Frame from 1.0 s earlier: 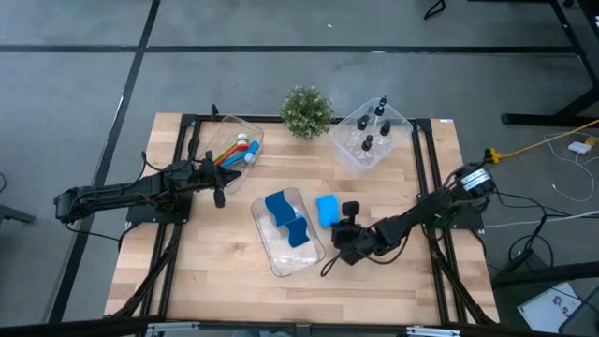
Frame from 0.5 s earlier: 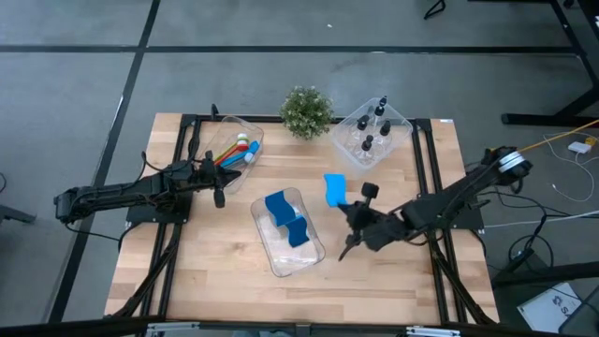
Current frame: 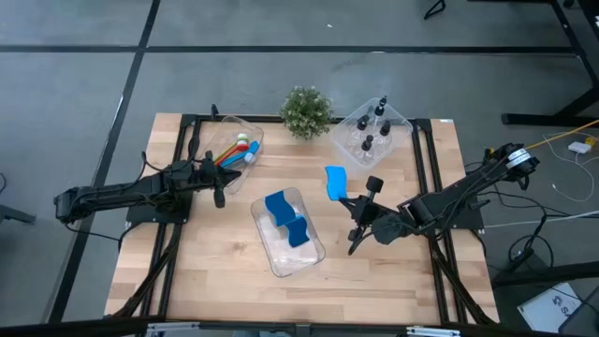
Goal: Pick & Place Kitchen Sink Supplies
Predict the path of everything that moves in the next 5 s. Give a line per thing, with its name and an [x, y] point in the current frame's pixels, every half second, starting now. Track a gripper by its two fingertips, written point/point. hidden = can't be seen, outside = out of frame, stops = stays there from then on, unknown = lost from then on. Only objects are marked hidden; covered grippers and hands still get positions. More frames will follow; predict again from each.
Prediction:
light blue sponge: [336, 183] [310, 196] [285, 209] [283, 212] [283, 212] [284, 214] [284, 217] stops
robot's right gripper: [340, 198]/[340, 198] [319, 210]/[319, 210] [296, 222]/[296, 222] [289, 225]/[289, 225] [290, 222]/[290, 222] [290, 222]/[290, 221] [294, 224]/[294, 218] [303, 230]/[302, 221] [323, 235]/[322, 227] [355, 216]/[354, 208] [368, 198]/[369, 190]

